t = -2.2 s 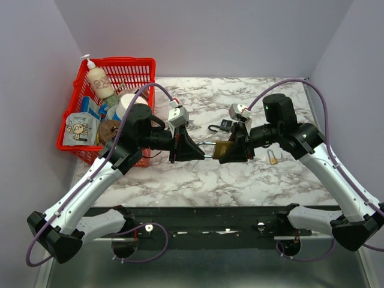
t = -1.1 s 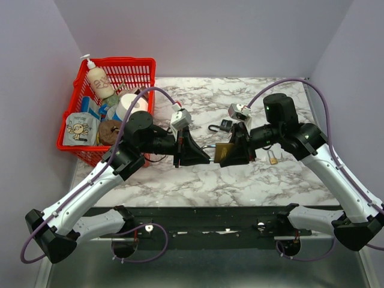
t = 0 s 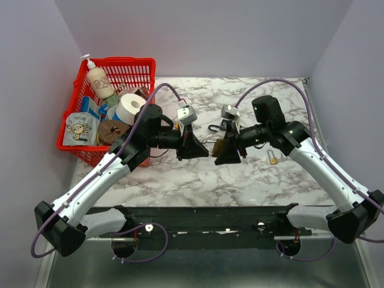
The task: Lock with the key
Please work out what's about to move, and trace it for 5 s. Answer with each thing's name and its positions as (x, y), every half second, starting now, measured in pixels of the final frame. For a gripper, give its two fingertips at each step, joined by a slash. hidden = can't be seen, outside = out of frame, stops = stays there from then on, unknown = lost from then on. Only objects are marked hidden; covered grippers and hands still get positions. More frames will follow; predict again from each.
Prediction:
large brass padlock: (215, 148) (215, 144) (214, 147) (212, 146) (202, 133) (199, 127) (198, 128) (198, 128) (198, 129) (198, 129) (203, 138)
small silver key: hidden hidden (229, 150) (231, 151) (236, 148) (251, 157) (259, 158) (261, 158) (263, 158) hidden hidden
robot's left gripper: (209, 152)/(209, 152) (205, 147)/(205, 147) (205, 151)/(205, 151) (203, 151)/(203, 151) (193, 137)/(193, 137) (192, 133)/(192, 133) (191, 133)/(191, 133) (191, 134)/(191, 134) (191, 134)/(191, 134) (191, 134)/(191, 134) (194, 141)/(194, 141)
robot's right gripper: (215, 163)/(215, 155) (224, 157)/(224, 145) (228, 156)/(227, 151) (228, 154)/(228, 154) (240, 147)/(240, 147) (253, 161)/(253, 161) (258, 160)/(258, 160) (259, 161)/(260, 161) (262, 161)/(263, 162) (260, 160)/(266, 164) (241, 141)/(254, 135)

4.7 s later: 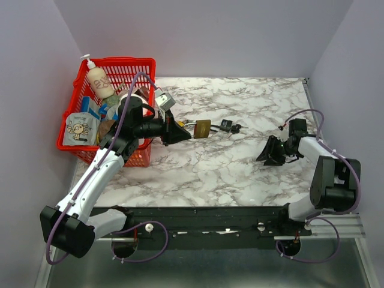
large brass padlock: (198, 129) (205, 142) (212, 151) (214, 151) (215, 150) (217, 154) (242, 153) (254, 153) (253, 155) (251, 156) (250, 157)
robot's left gripper: (191, 135)/(191, 135) (197, 146)/(197, 146) (207, 157)/(207, 157) (209, 154)/(209, 154) (210, 153)/(210, 153) (207, 150)/(212, 153) (186, 127)/(196, 131) (181, 121)/(192, 125) stops
robot's right gripper: (257, 159)/(264, 164) (237, 145)/(247, 128) (221, 168)/(223, 143) (215, 159)/(220, 135) (214, 158)/(218, 137) (216, 160)/(219, 143) (238, 156)/(249, 148) (247, 158)/(261, 157) (246, 160)/(259, 160) (244, 161)/(257, 161) (243, 161)/(257, 161)

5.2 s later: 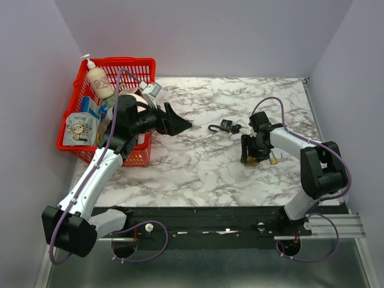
yellow padlock: hidden hidden hidden (178, 127) (178, 127) (178, 127) (178, 127) (178, 127) (180, 129) (193, 145) (194, 145)
robot's left gripper: (180, 120)/(191, 123) (179, 120)/(191, 123) (178, 121)/(189, 126) (174, 106)/(187, 114) (155, 100)/(170, 104) (150, 97)/(165, 100) (148, 98)/(163, 100) stops
robot's right gripper: (243, 161)/(256, 161) (241, 160)/(257, 161) (236, 143)/(254, 143) (225, 115)/(239, 105) (180, 122)/(190, 110) (175, 126)/(184, 116) (176, 130)/(184, 121) (177, 130)/(183, 123) (181, 132)/(185, 127) (194, 147)/(198, 142) (193, 150)/(200, 142)

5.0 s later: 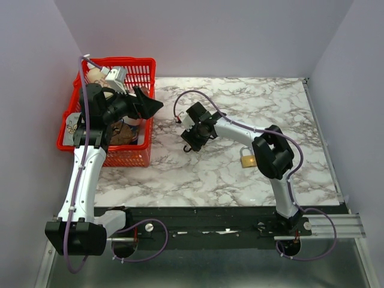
yellow padlock: (194, 145) (196, 148) (202, 146) (203, 148) (203, 152) (202, 153) (200, 154) (201, 156) (206, 159) (217, 166) (218, 166)
silver keys on ring: hidden hidden hidden hidden hidden hidden hidden hidden (219, 159) (230, 169) (232, 170)
robot's left gripper: (147, 100)/(162, 102) (147, 102)/(162, 106) (155, 130)/(163, 151) (186, 152)/(184, 162) (192, 148)/(190, 157) (194, 152)/(192, 157) (193, 153)/(192, 155) (191, 157)/(191, 157) (200, 155)/(200, 155) (209, 164)/(209, 164) (212, 165)/(212, 165)
robot's right gripper: (193, 150)/(200, 142) (196, 150)/(201, 144) (204, 145)/(210, 141) (206, 146)/(213, 143) (203, 152)/(210, 149) (201, 154)/(208, 150) (200, 155)/(207, 151) (197, 157)/(211, 146) (217, 165)/(222, 143) (226, 180)/(223, 152) (222, 178)/(220, 157)

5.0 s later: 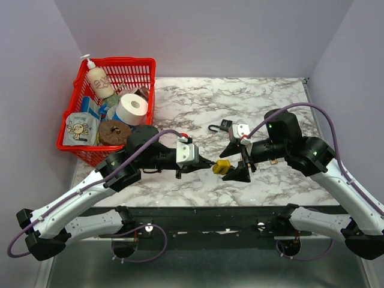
yellow padlock: (218, 166) (219, 163) (218, 156) (218, 156) (218, 157) (219, 158) (219, 161) (219, 162) (219, 162) (219, 163) (217, 158)
robot's left gripper: (212, 165)/(212, 165) (213, 163)/(213, 163) (211, 155)/(211, 155) (205, 145)/(207, 154) (205, 150)/(206, 156) (210, 157)/(210, 157) (214, 158)/(214, 158) (214, 162)/(214, 162) (216, 160)/(216, 160) (217, 163)/(217, 163) (212, 153)/(212, 153)
robot's right gripper: (222, 178)/(220, 157) (221, 172)/(219, 161) (219, 164)/(219, 155) (219, 164)/(219, 156) (219, 165)/(219, 157) (219, 166)/(219, 158) (219, 169)/(219, 161) (218, 172)/(218, 164) (217, 170)/(217, 163) (218, 172)/(218, 165) (215, 166)/(216, 159)

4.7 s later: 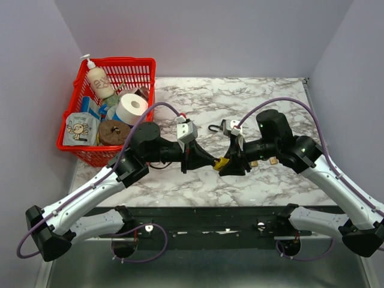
yellow padlock: (220, 163) (215, 155) (210, 147) (210, 146) (211, 146) (208, 144) (201, 132) (199, 132) (198, 134) (198, 140) (199, 145)
silver keys on ring: hidden hidden (220, 151) (221, 152) (223, 154) (224, 158) (225, 159) (227, 166) (231, 166) (231, 164) (230, 161)
robot's left gripper: (217, 162)/(217, 162) (211, 148)/(211, 148) (206, 141)/(206, 141) (205, 139)/(205, 139) (206, 139)/(206, 139) (202, 138)/(202, 138) (194, 125)/(194, 125) (193, 126)/(193, 126) (191, 129)/(191, 129) (191, 131)/(191, 131) (191, 135)/(191, 135)
robot's right gripper: (218, 172)/(218, 165) (214, 162)/(215, 154) (216, 156)/(218, 144) (220, 154)/(222, 142) (219, 154)/(219, 150) (219, 153)/(219, 153) (224, 156)/(224, 156) (227, 165)/(227, 165) (231, 162)/(231, 162) (231, 158)/(232, 158) (223, 149)/(236, 148)

